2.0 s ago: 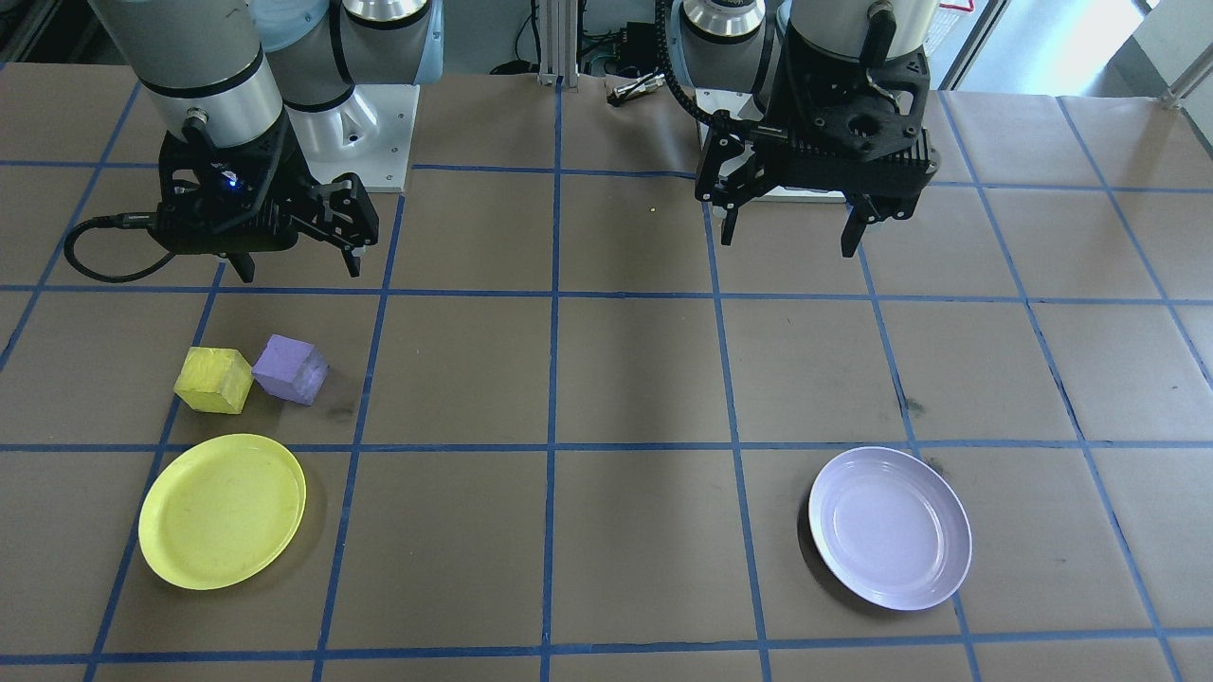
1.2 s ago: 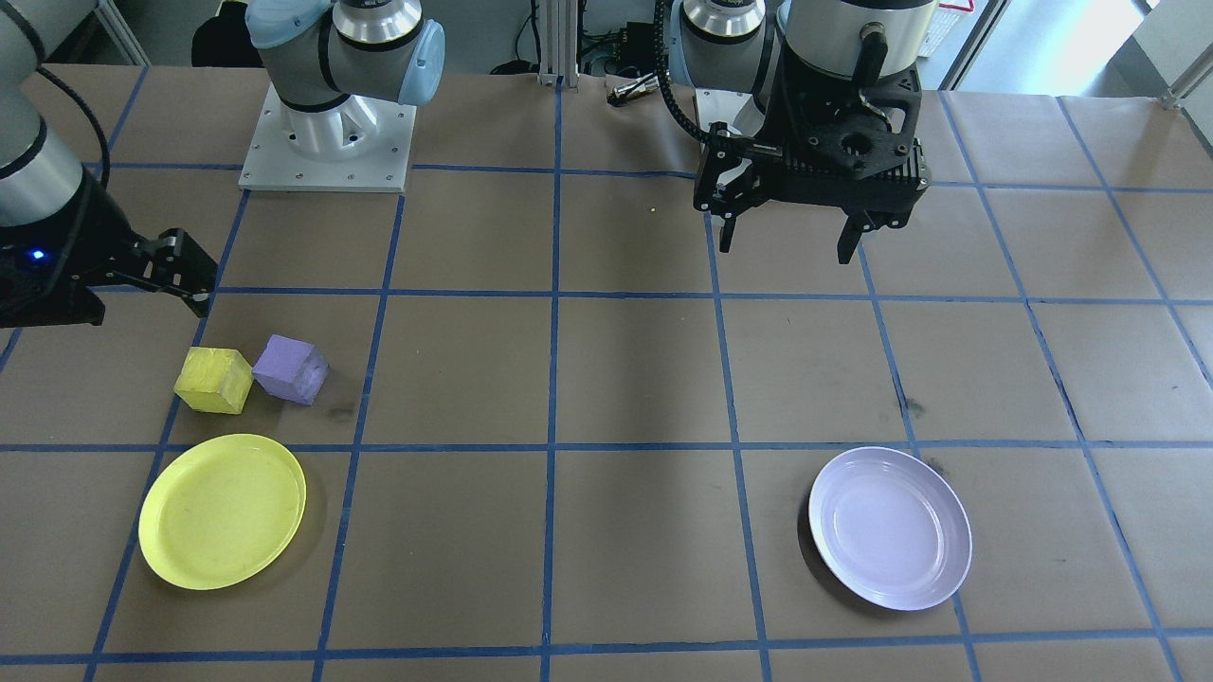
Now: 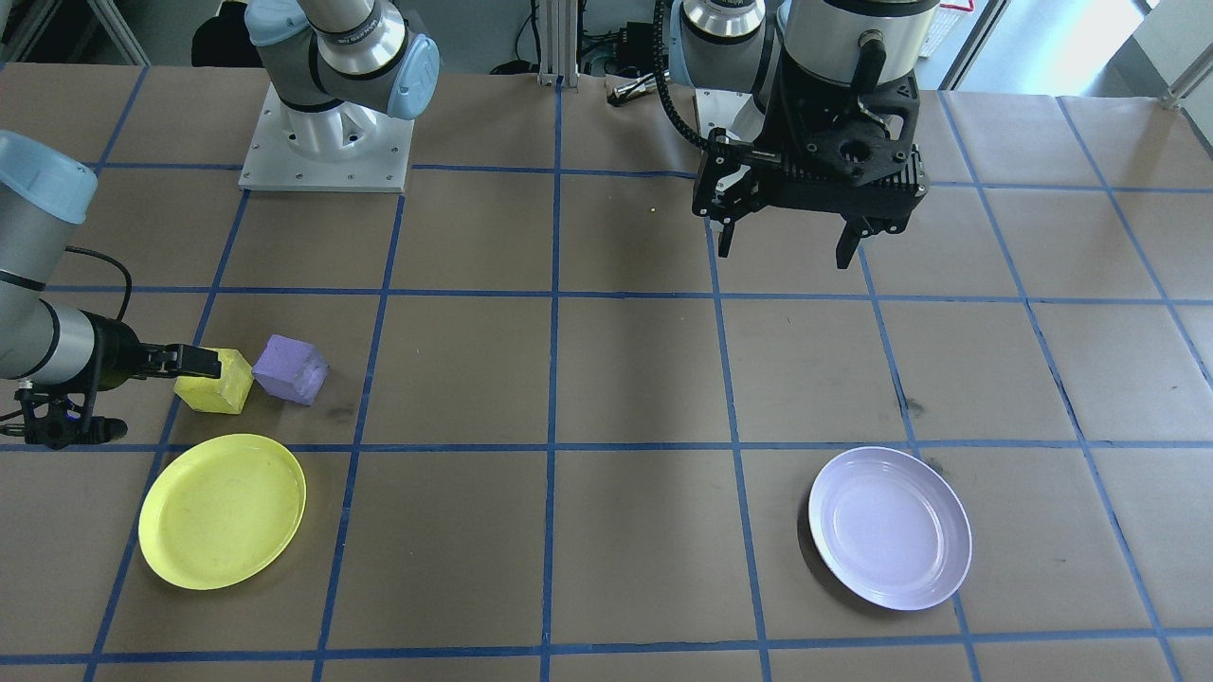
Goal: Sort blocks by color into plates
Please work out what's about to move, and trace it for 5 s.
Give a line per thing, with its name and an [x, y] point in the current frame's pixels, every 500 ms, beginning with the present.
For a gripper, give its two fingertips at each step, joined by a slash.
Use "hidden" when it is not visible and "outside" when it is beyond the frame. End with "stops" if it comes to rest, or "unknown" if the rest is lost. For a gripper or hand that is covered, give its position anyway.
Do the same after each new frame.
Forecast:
yellow block: [214, 379] [214, 379] [214, 379] [208, 380] [185, 382] [184, 407] [201, 451] [218, 495] [225, 513] stops
left gripper: [201, 386]/[220, 362] [212, 386]/[226, 364] [223, 385]/[232, 366] [224, 385]/[229, 368] [198, 387]/[203, 369] [182, 412]/[202, 385] [176, 456]/[221, 412] [169, 499]/[240, 439] [209, 470]/[271, 418] [281, 391]/[311, 362] [302, 376]/[321, 355]

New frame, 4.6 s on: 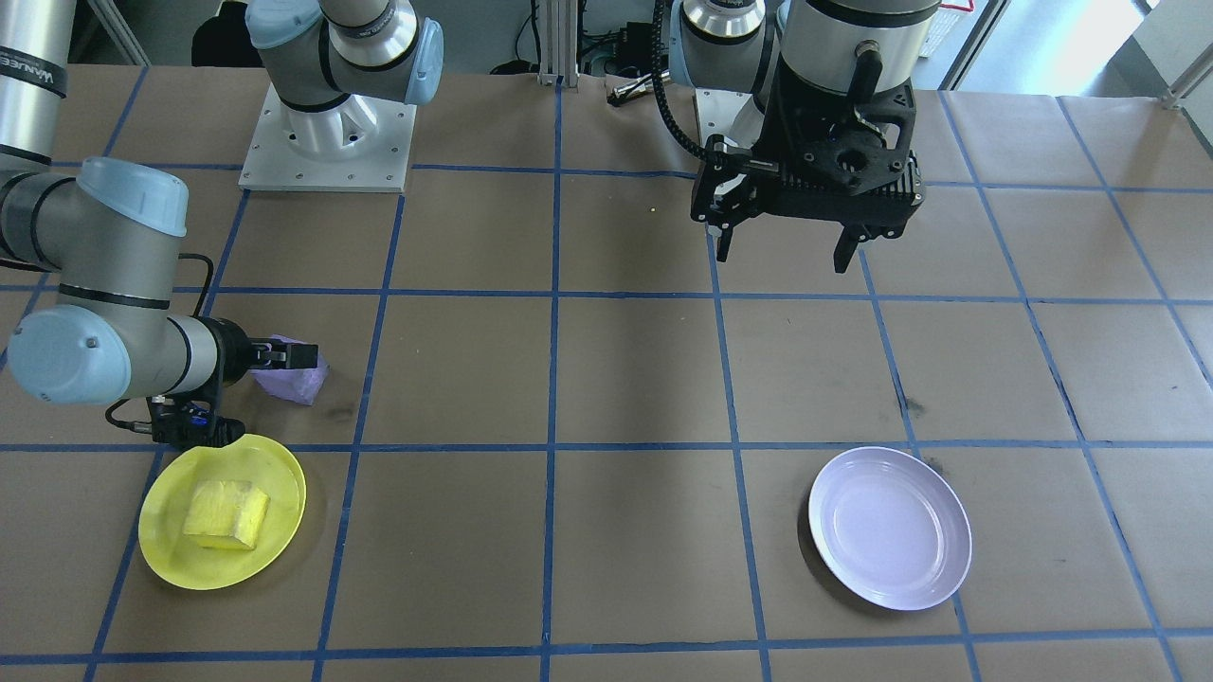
purple block: [290, 369] [290, 369] [304, 368] [355, 364] [406, 359] [472, 360] [570, 373] [602, 381] [621, 389] [637, 396] [637, 396]
left gripper: [292, 379]/[316, 354] [304, 376]/[322, 355] [326, 372]/[339, 355] [375, 368]/[389, 352] [424, 365]/[439, 349] [489, 366]/[504, 350] [589, 378]/[604, 362] [569, 384]/[602, 364] [524, 388]/[579, 365] [469, 389]/[544, 363] [326, 358]/[415, 340]
right gripper: [720, 261]/[840, 271] [721, 260]/[841, 271] [722, 260]/[841, 271] [722, 261]/[841, 272] [722, 262]/[840, 272] [723, 263]/[840, 273] [725, 263]/[843, 274] [724, 266]/[841, 279] [721, 268]/[837, 285] [715, 273]/[831, 293] [680, 299]/[800, 328]

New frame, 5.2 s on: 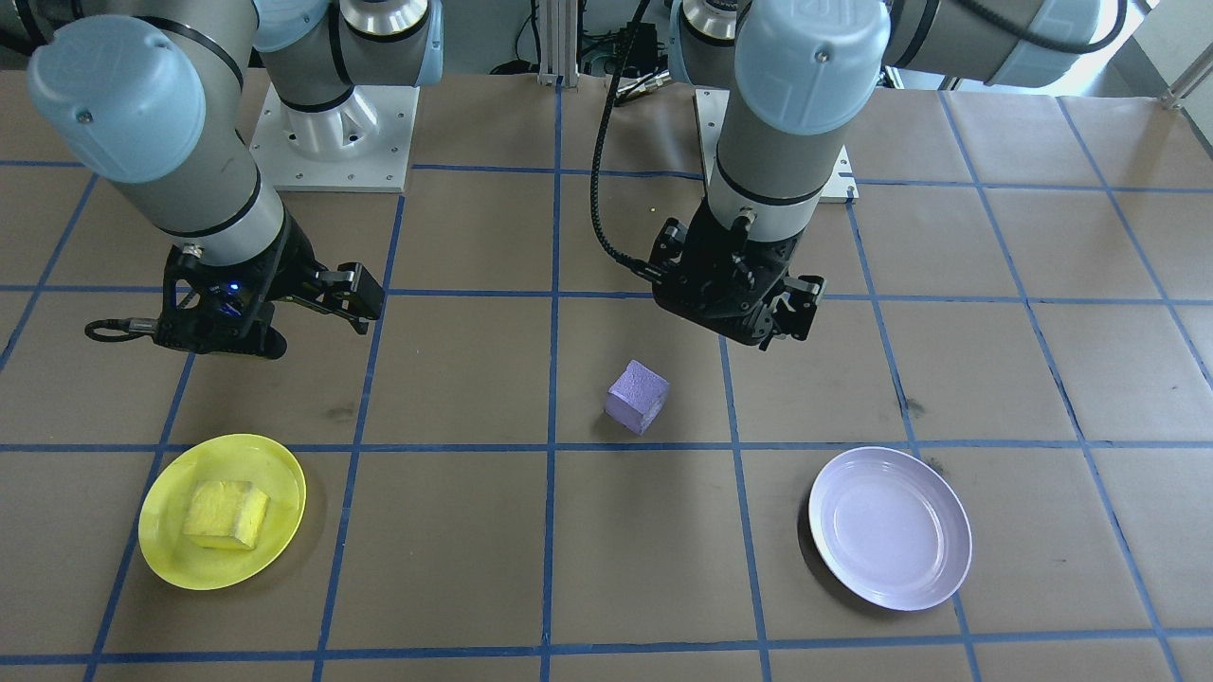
purple block: [637, 396] [637, 396] [637, 396] [637, 396] [637, 396] [637, 396] [637, 396] [637, 396] [642, 397] [651, 397] [725, 414]
left gripper: [271, 347]/[366, 332] [245, 327]/[347, 321] [220, 307]/[328, 310] [224, 297]/[332, 297] stops
right gripper: [667, 309]/[788, 341] [636, 338]/[744, 364] [606, 366]/[701, 387] [599, 381]/[684, 398] [600, 386]/[678, 404] [602, 389]/[673, 409] [605, 391]/[670, 411] [607, 393]/[667, 414] [614, 394]/[670, 414] [624, 394]/[679, 413] [702, 409]/[745, 427]

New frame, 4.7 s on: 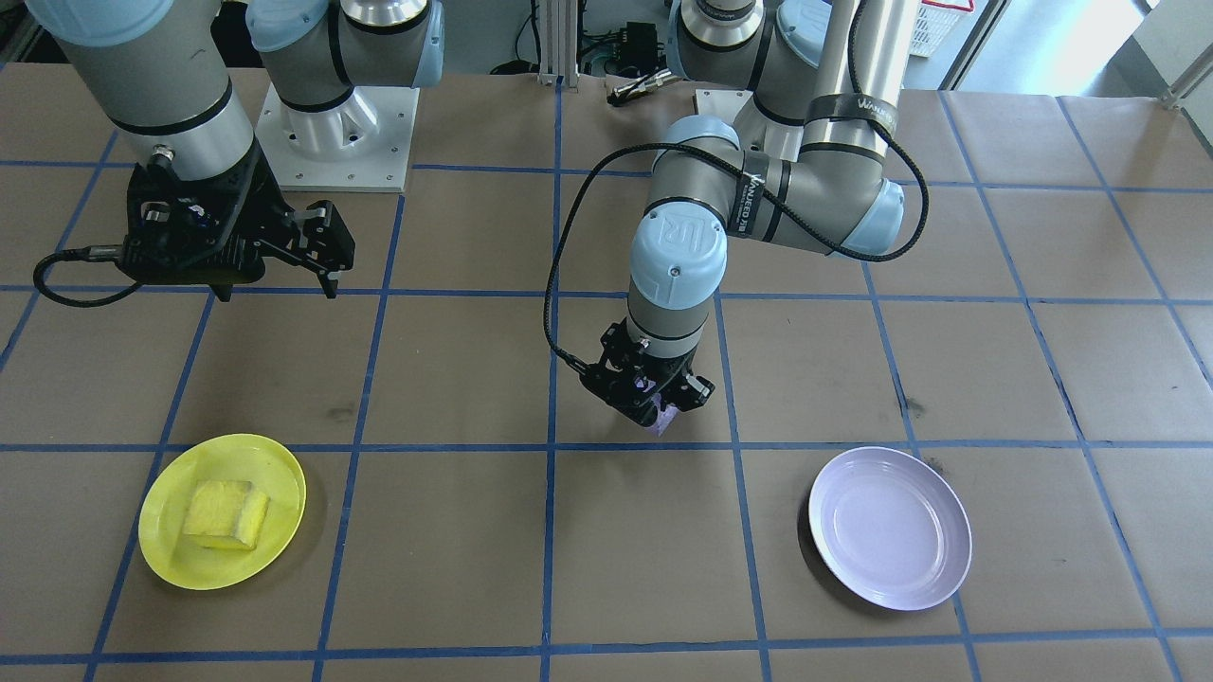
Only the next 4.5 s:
purple block: [654, 398] [770, 424] [887, 450] [939, 478] [932, 508] [918, 512] stops
right gripper: [627, 394]/[682, 413] [750, 419]/[787, 436] [873, 443]/[891, 459] [928, 469]/[937, 486] [922, 495]/[930, 516] [903, 500]/[911, 521] [895, 475]/[941, 496] [894, 424]/[1002, 442] [860, 323]/[970, 329] [830, 233]/[942, 227]

